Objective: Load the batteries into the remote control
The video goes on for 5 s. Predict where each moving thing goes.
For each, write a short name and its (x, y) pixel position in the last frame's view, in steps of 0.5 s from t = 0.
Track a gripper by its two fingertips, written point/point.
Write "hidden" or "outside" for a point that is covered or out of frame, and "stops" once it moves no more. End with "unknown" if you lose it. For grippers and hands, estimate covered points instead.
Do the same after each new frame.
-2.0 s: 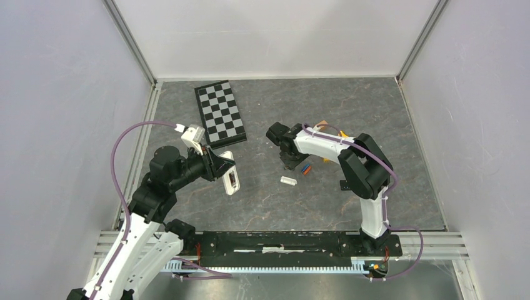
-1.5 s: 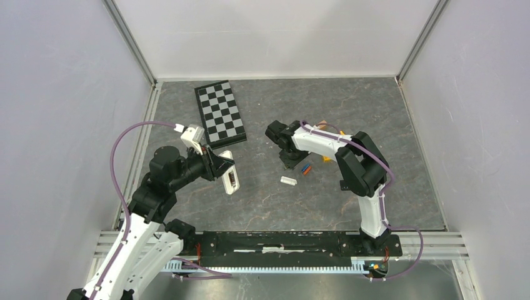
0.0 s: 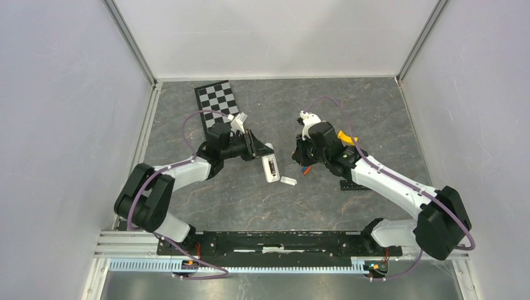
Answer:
white remote control: (270, 163) (274, 159) (277, 155) (277, 154) (278, 154) (277, 154) (277, 154) (278, 154) (277, 150) (276, 145) (275, 140)
black and copper battery: hidden hidden (279, 157) (278, 157) (278, 157) (279, 157) (279, 157) hidden hidden hidden (277, 142)
robot's left gripper: (271, 152)/(273, 151) (277, 146)/(278, 145) (279, 144)/(280, 143) (277, 143)/(278, 142) (278, 143)/(278, 141) (277, 143)/(278, 142) (277, 144)/(278, 142) (277, 143)/(278, 141) (277, 142)/(277, 141) (276, 138)/(276, 136) (274, 127)/(272, 124)
robot's right gripper: (293, 157)/(294, 157) (279, 165)/(280, 165) (279, 162)/(280, 161) (276, 156)/(277, 156) (277, 155)/(277, 155) (280, 158)/(280, 158) (279, 160)/(280, 159) (275, 160)/(279, 158) (275, 155)/(283, 153) (279, 150)/(294, 148) (283, 141)/(292, 143)

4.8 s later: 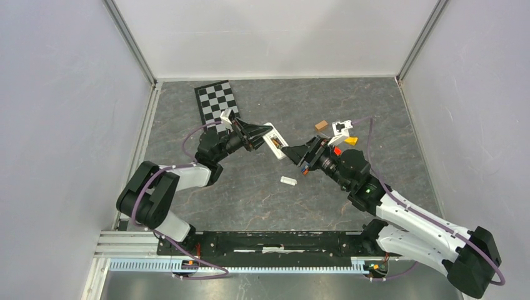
white remote control: (275, 141) (276, 139) (275, 139) (273, 140) (271, 142) (269, 149) (268, 158) (266, 153) (266, 153) (261, 162) (257, 170)
black and copper battery: (277, 143) (278, 140) (277, 141) (276, 144) (274, 146) (272, 155) (269, 165) (268, 159) (267, 160) (263, 167) (260, 174)
robot's left gripper: (273, 130)/(273, 127) (275, 127)/(274, 124) (275, 126)/(274, 123) (275, 127)/(273, 124) (271, 129)/(271, 126) (270, 139)/(271, 139) (271, 145)/(271, 147) (269, 141)/(270, 142) (268, 140)/(269, 141) (260, 148)/(262, 148) (255, 157)/(257, 156)
robot's right gripper: (283, 148)/(295, 149) (282, 139)/(288, 141) (280, 139)/(285, 142) (280, 140)/(283, 142) (278, 144)/(283, 146) (278, 144)/(288, 140) (271, 161)/(278, 150) (271, 154)/(274, 151) (270, 153)/(277, 149) (278, 157)/(291, 146) (291, 179)/(300, 171)

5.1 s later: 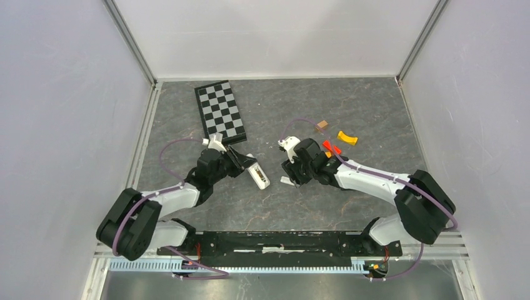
robot's left gripper: (253, 161)/(255, 159) (253, 164)/(256, 161) (238, 175)/(249, 163) (227, 178)/(242, 165) (219, 162)/(236, 151) (221, 162)/(239, 152) (227, 159)/(244, 151) (231, 160)/(248, 152) (233, 161)/(249, 154) (235, 161)/(251, 155) (253, 171)/(266, 168)
robot's right gripper: (291, 179)/(300, 171) (291, 180)/(299, 172) (289, 180)/(297, 173) (295, 183)/(299, 180) (294, 183)/(299, 181) (295, 181)/(299, 180) (297, 179)/(298, 178) (297, 180)/(299, 180) (295, 182)/(298, 182) (297, 182)/(297, 182) (294, 177)/(294, 177)

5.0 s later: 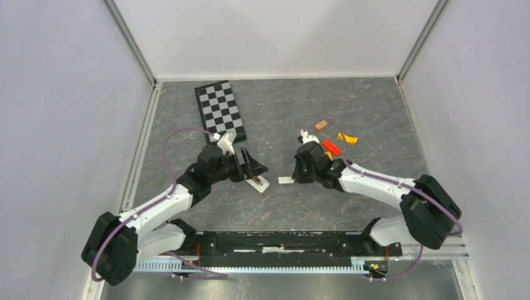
white battery cover: (286, 180) (281, 176) (282, 170) (284, 163) (287, 151) (283, 156) (282, 142) (278, 134) (274, 140) hidden (268, 148)
robot's left gripper: (253, 172)/(267, 169) (268, 180)/(276, 178) (276, 176)/(276, 176) (283, 163)/(283, 163) (283, 150)/(283, 150) (279, 158)/(279, 158) (275, 132)/(284, 151) (260, 132)/(270, 124) (270, 141)/(269, 124) (271, 138)/(271, 133) (272, 139)/(272, 139)
robot's right gripper: (294, 176)/(294, 176) (286, 173)/(286, 173) (283, 172)/(287, 172) (280, 156)/(292, 145) (286, 155)/(288, 137) (285, 158)/(285, 157) (283, 143)/(283, 143) (282, 136)/(282, 136) (279, 141)/(279, 141) (275, 141)/(275, 141) (273, 154)/(282, 136)

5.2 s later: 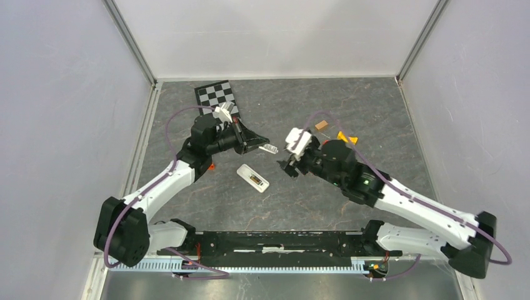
white battery cover: (268, 148) (264, 157) (267, 153) (266, 153) (265, 153) (269, 163) (266, 195) (266, 193) (266, 188) (261, 181) (258, 176)
robot's left gripper: (269, 141)/(269, 141) (267, 149)/(267, 149) (268, 144)/(268, 144) (269, 143)/(269, 143) (268, 144)/(269, 143) (232, 160)/(248, 152) (227, 170)/(244, 161) (232, 168)/(247, 159) (230, 169)/(245, 161) (224, 171)/(239, 162) (229, 179)/(241, 172)
robot's right gripper: (278, 159)/(291, 139) (281, 155)/(294, 151) (274, 159)/(279, 159) (271, 155)/(273, 155) (270, 154)/(270, 154) (276, 164)/(276, 164) (271, 195)/(271, 195) (266, 195)/(266, 195) (270, 188)/(270, 188) (266, 185)/(266, 185) (261, 178)/(261, 178)

